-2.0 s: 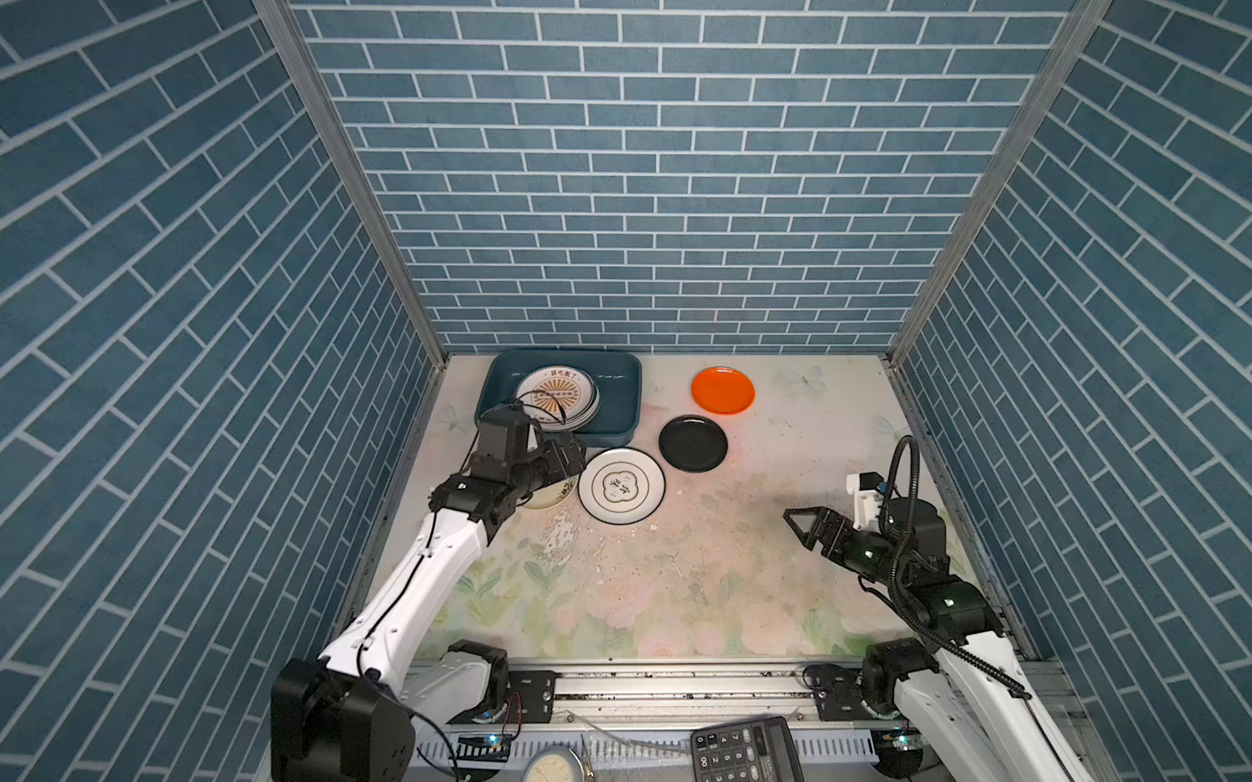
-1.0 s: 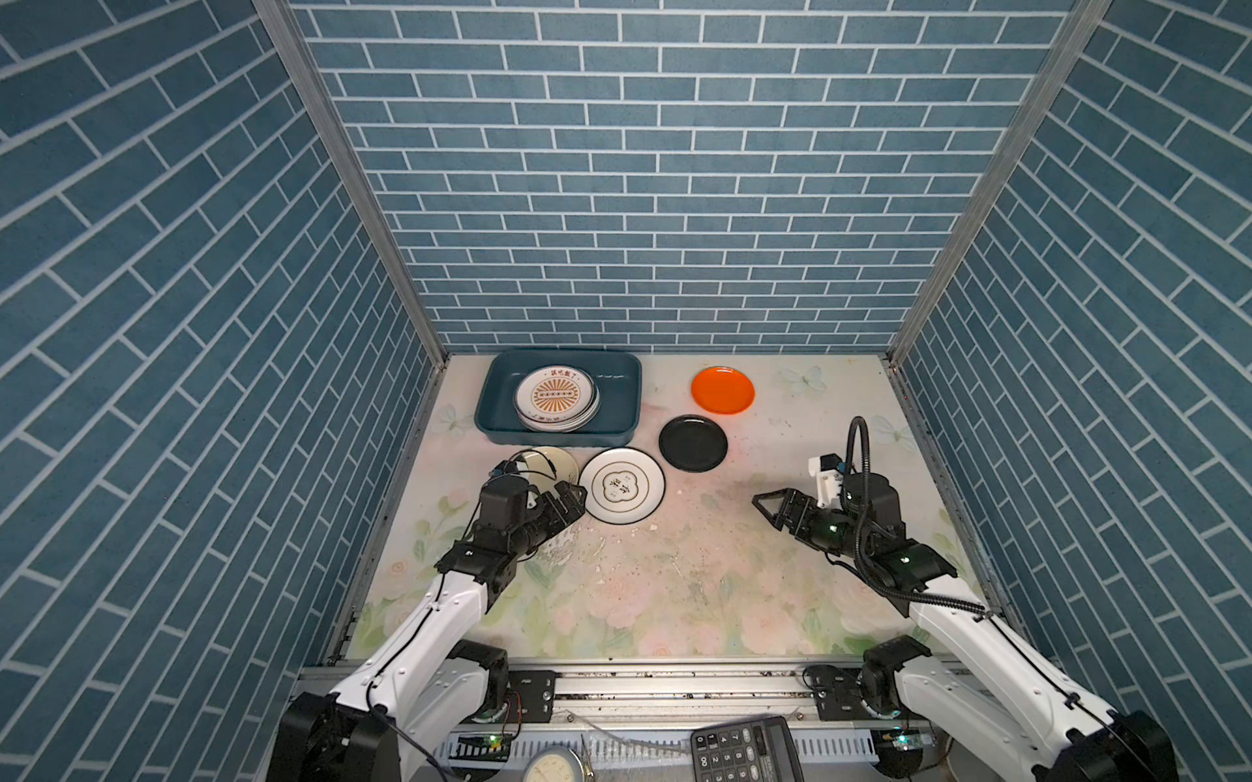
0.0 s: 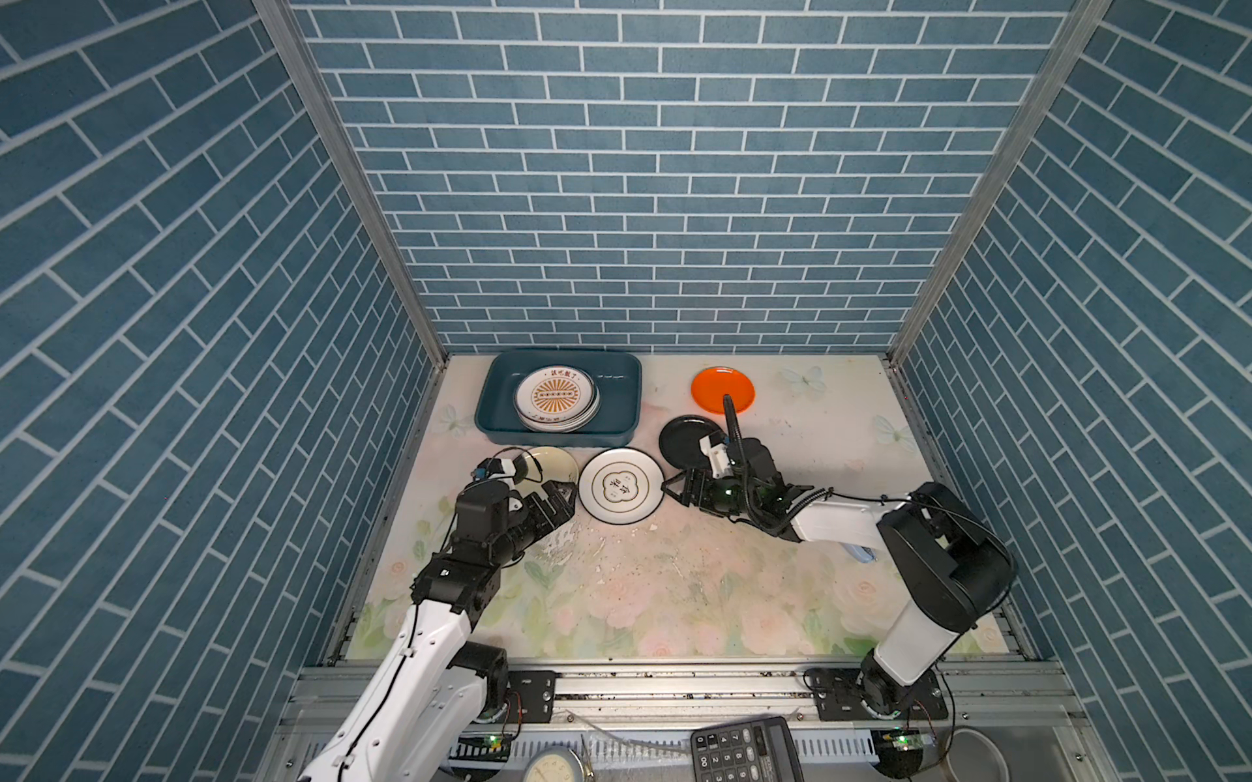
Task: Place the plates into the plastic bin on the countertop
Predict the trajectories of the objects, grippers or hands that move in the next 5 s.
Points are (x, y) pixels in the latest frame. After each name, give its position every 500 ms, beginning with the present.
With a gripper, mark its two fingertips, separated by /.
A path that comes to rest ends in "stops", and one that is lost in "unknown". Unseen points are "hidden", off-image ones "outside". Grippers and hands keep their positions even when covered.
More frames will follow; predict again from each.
white plate with black rim: (620, 485) (620, 485) (617, 486) (619, 488) (626, 476) (645, 465) (656, 460) (653, 457) (645, 448) (639, 447) (631, 452)
robot's left gripper: (541, 511)/(576, 487) (530, 520)/(571, 499) (527, 522)/(569, 502) (528, 523)/(570, 503) (534, 518)/(575, 499) (553, 498)/(584, 477) (571, 479)/(599, 458) (589, 460)/(615, 442) (611, 444)/(625, 434) (612, 439)/(614, 437) (604, 448)/(607, 447)
robot's right gripper: (663, 485)/(685, 494) (650, 490)/(665, 498) (654, 493)/(657, 495) (655, 492)/(657, 493) (666, 488)/(668, 489) (688, 465)/(690, 465) (703, 467)/(705, 468) (700, 467)/(702, 467) (692, 460)/(694, 460) (674, 437)/(688, 448) (679, 433)/(698, 448)

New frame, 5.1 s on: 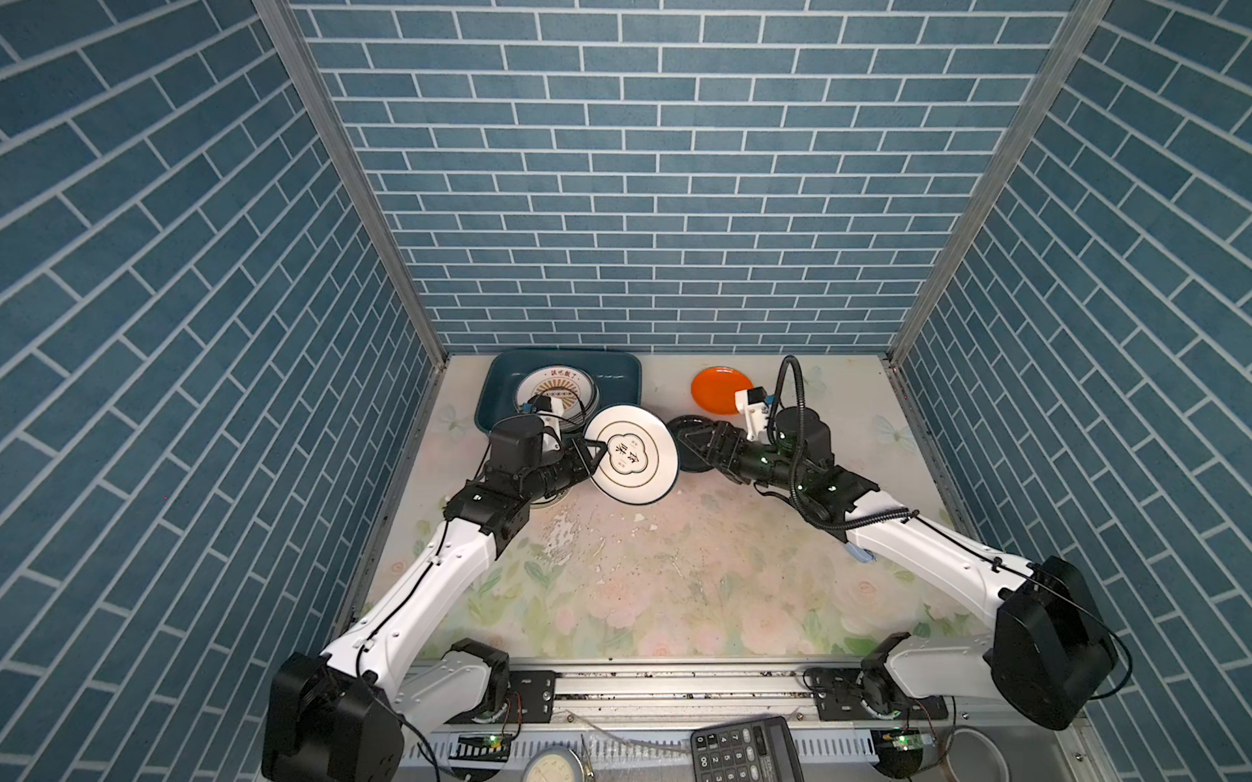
white plate with black rim: (630, 454) (599, 442) (573, 420) (553, 398) stops
robot's left gripper: (603, 447)/(606, 446) (574, 440)/(576, 438) (541, 427)/(543, 424) (528, 388)/(530, 385) (524, 388)/(525, 385) (510, 399)/(540, 372) (491, 393)/(531, 370) (477, 433)/(521, 408) (495, 459)/(537, 437) (514, 468)/(552, 448) (521, 474)/(557, 453)
robot's right gripper: (681, 433)/(701, 448) (692, 430)/(712, 446) (702, 438)/(722, 455) (726, 442)/(747, 459) (749, 455)/(776, 471) (746, 465)/(775, 479) (736, 459)/(769, 471) (725, 437)/(763, 444) (721, 440)/(758, 447) (731, 427)/(766, 438) (726, 399)/(752, 414)

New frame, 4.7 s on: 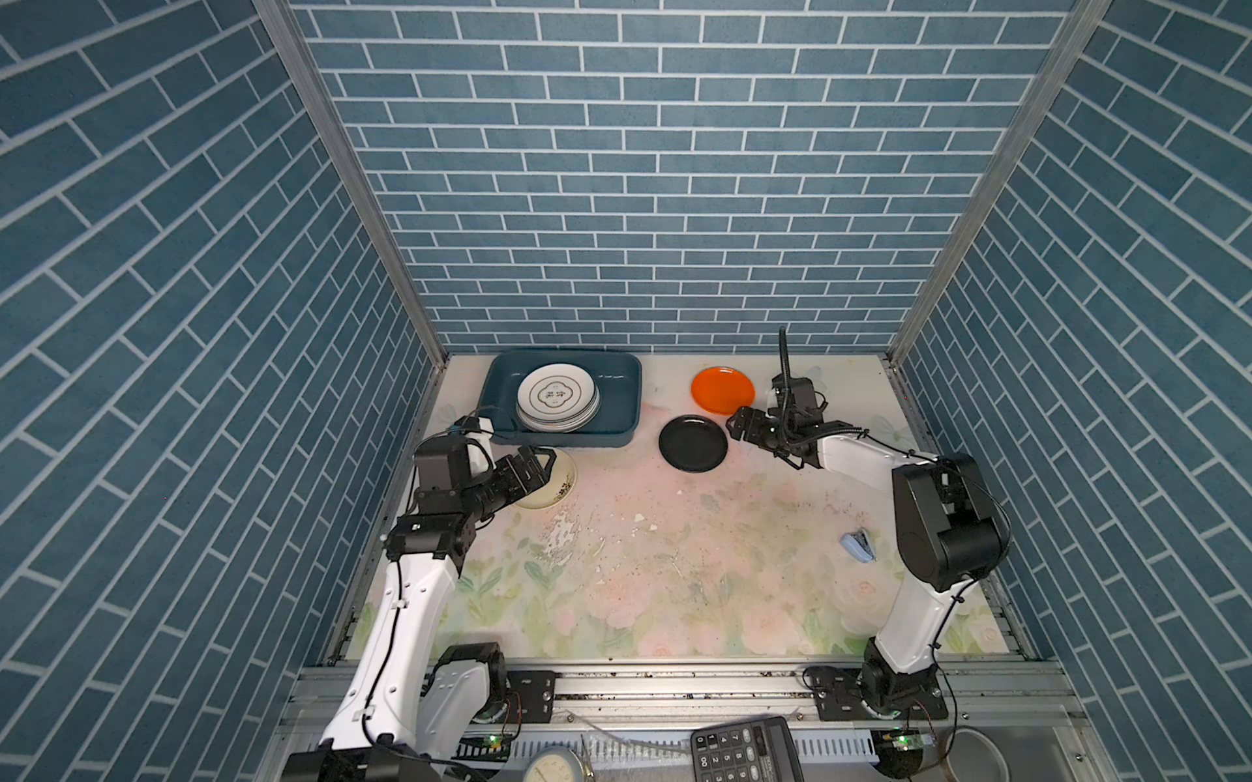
orange plate: (722, 389) (722, 389) (721, 389) (720, 389) (721, 388) (725, 389) (735, 391) (743, 395) (752, 423) (761, 451) (768, 475)
robot's left gripper: (517, 475)/(554, 453) (523, 473)/(559, 453) (523, 474)/(559, 454) (522, 474)/(558, 454) (519, 475)/(556, 454) (518, 475)/(555, 454) (517, 476)/(554, 453) (521, 477)/(557, 454) (520, 473)/(558, 453) (545, 486)/(586, 472) (596, 477)/(638, 470)
robot's right gripper: (728, 422)/(761, 433) (731, 399)/(752, 416) (735, 394)/(748, 407) (741, 394)/(747, 401) (746, 397)/(747, 399) (750, 397)/(751, 398) (761, 397)/(763, 399) (773, 401)/(774, 403) (789, 414)/(791, 415) (805, 459)/(807, 460) (802, 483)/(803, 485)

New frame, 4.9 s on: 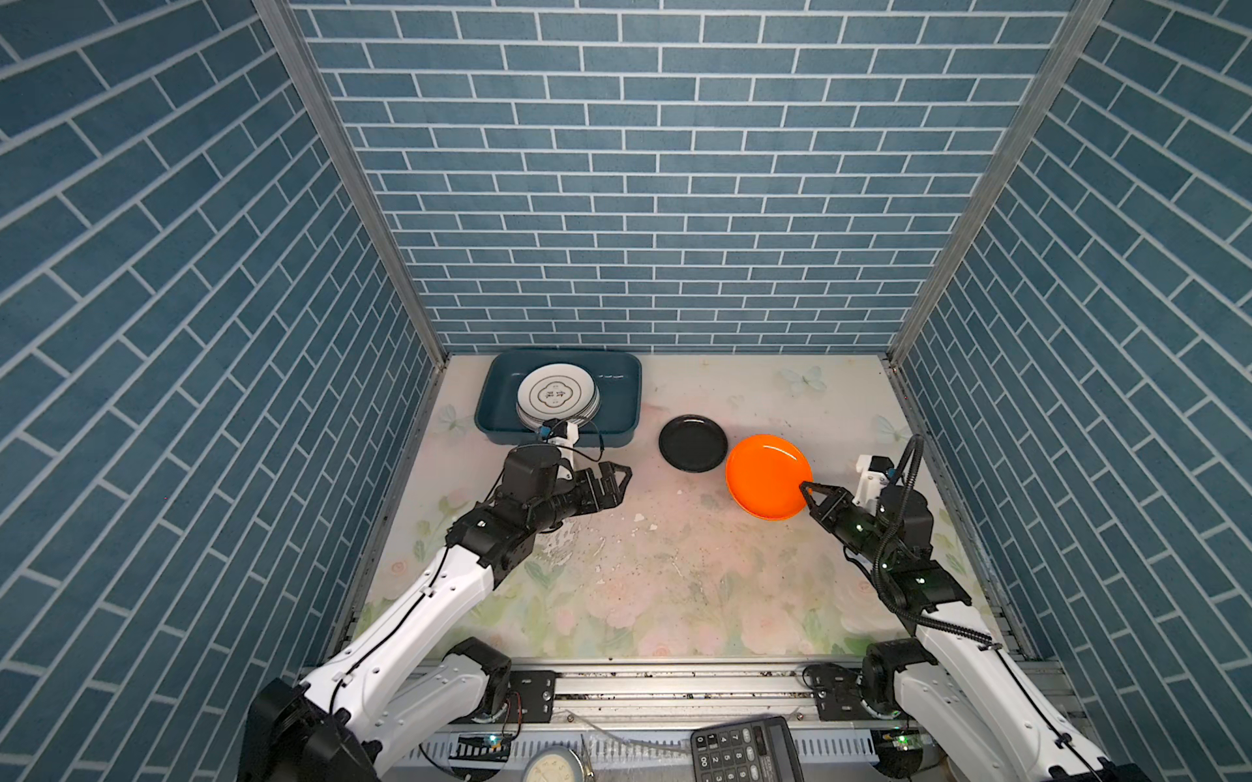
orange plate: (769, 475) (764, 471) (758, 470) (749, 473) (743, 478) (739, 482) (724, 473) (689, 449) (627, 419) (595, 404) (563, 389)
robot's left gripper: (589, 480)/(630, 472) (635, 474)/(677, 473) (662, 476)/(703, 477) (678, 471)/(711, 470) (693, 462)/(711, 460) (705, 463)/(709, 463) (697, 463)/(700, 463) (656, 438)/(659, 438) (589, 418)/(591, 417) (520, 384)/(522, 382) (517, 382)/(519, 380)
robot's right gripper: (803, 484)/(804, 486) (795, 481)/(796, 483) (789, 481)/(790, 482) (780, 483)/(781, 485) (772, 484)/(773, 486) (770, 490)/(771, 491) (761, 473)/(772, 484) (757, 468)/(777, 485) (753, 483)/(774, 500) (761, 490)/(782, 503) (760, 502)/(782, 515)

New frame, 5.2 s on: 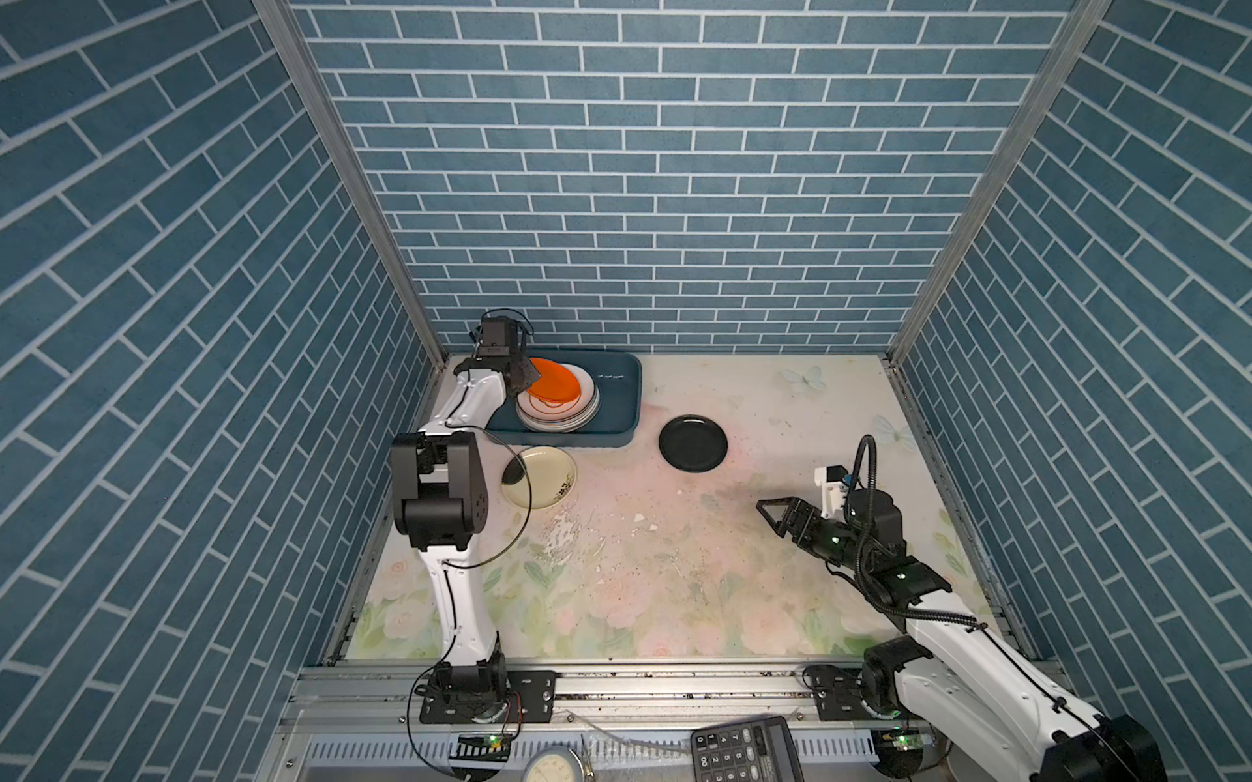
black plate: (692, 442) (692, 442) (692, 442) (692, 442) (692, 442) (692, 442) (692, 442) (692, 443) (696, 446) (705, 452) (712, 460)
robot's left gripper: (516, 379)/(518, 377) (501, 393)/(540, 374) (506, 395)/(550, 375) (536, 416)/(584, 399) (514, 468)/(564, 452) (513, 493)/(562, 478) (521, 496)/(569, 481) (520, 496)/(568, 480) (517, 496)/(566, 480) (522, 497)/(569, 480) (536, 494)/(580, 478)
robot's right gripper: (758, 504)/(781, 519) (758, 506)/(781, 520) (758, 507)/(781, 521) (761, 509)/(781, 527) (754, 498)/(776, 517) (728, 467)/(747, 483) (715, 447)/(728, 457) (718, 446)/(724, 450) (722, 449)/(723, 450) (733, 460)/(734, 461) (746, 462)/(748, 463)

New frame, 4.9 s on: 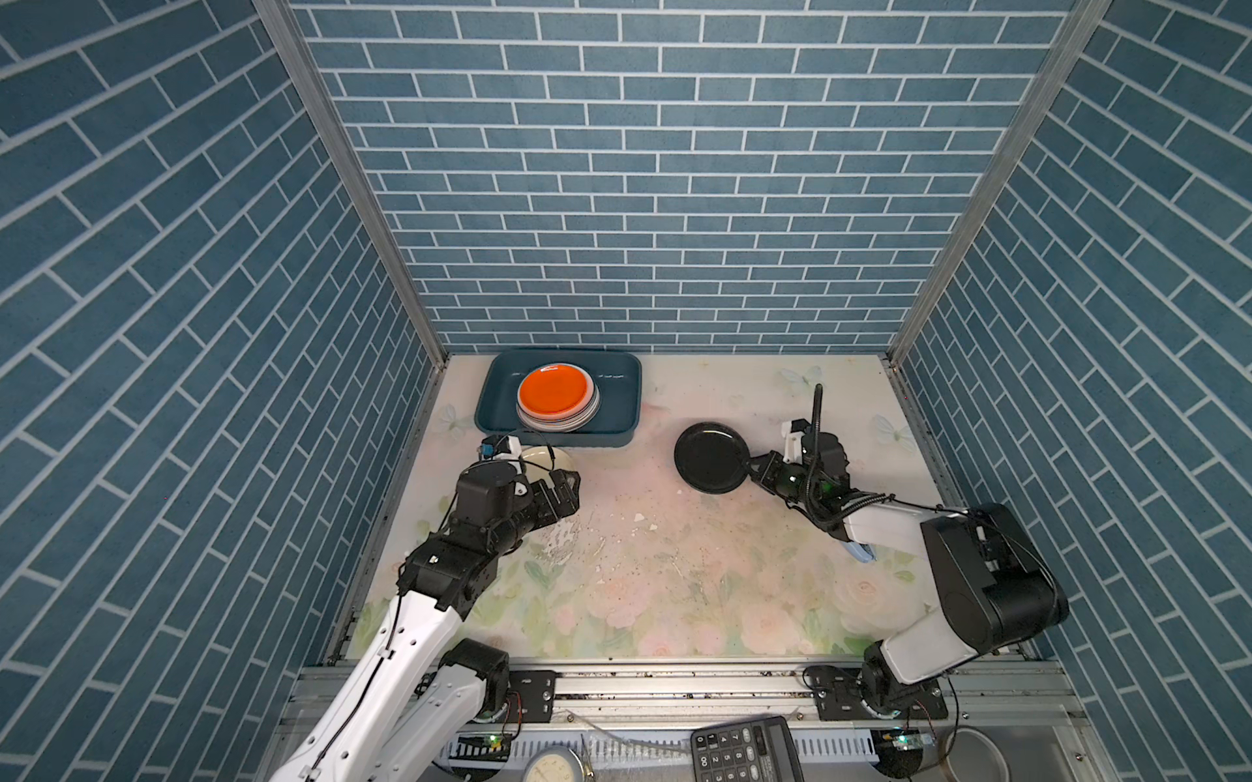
black plate: (712, 457) (713, 472) (702, 488) (693, 498) (686, 498) (681, 502) (678, 505) (675, 507) (665, 505) (648, 475) (625, 414)
robot's left gripper: (533, 493)/(578, 476) (553, 493)/(596, 479) (597, 503)/(639, 499) (613, 503)/(652, 499) (633, 499)/(656, 495) (644, 503)/(652, 502) (650, 503)/(654, 502) (648, 505)/(651, 504) (636, 502)/(639, 501) (620, 474)/(623, 474) (603, 412)/(606, 411)
robot's right gripper: (743, 462)/(745, 463) (746, 476)/(747, 477) (735, 488)/(736, 489) (725, 501)/(727, 502) (721, 500)/(722, 501) (715, 503)/(716, 504) (713, 506)/(714, 506) (706, 499)/(723, 508) (710, 499)/(732, 509) (722, 501)/(745, 509) (734, 507)/(757, 514)

